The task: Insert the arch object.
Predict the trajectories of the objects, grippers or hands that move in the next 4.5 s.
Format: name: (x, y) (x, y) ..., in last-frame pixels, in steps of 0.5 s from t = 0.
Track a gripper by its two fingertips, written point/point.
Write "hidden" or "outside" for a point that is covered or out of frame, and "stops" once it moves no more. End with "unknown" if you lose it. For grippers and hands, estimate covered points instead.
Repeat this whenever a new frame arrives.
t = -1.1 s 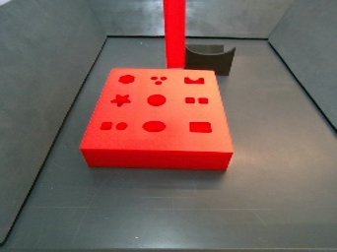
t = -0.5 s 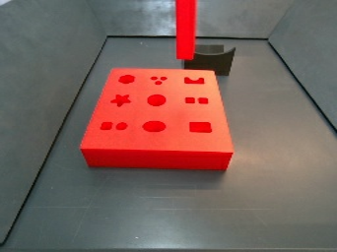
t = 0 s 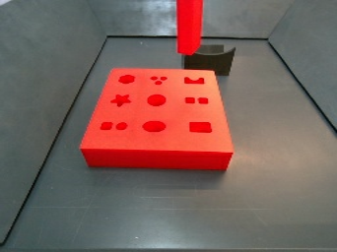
long red arch peg: (190, 26) (199, 28) (212, 31) (220, 32) (217, 33) (210, 36) (206, 40) (204, 43) (198, 47) (199, 62)
gripper: outside outside outside outside outside (217, 10)/(213, 4) (207, 22)/(207, 15) (209, 26)/(207, 19) (201, 27)/(199, 20) (202, 52)/(201, 44)

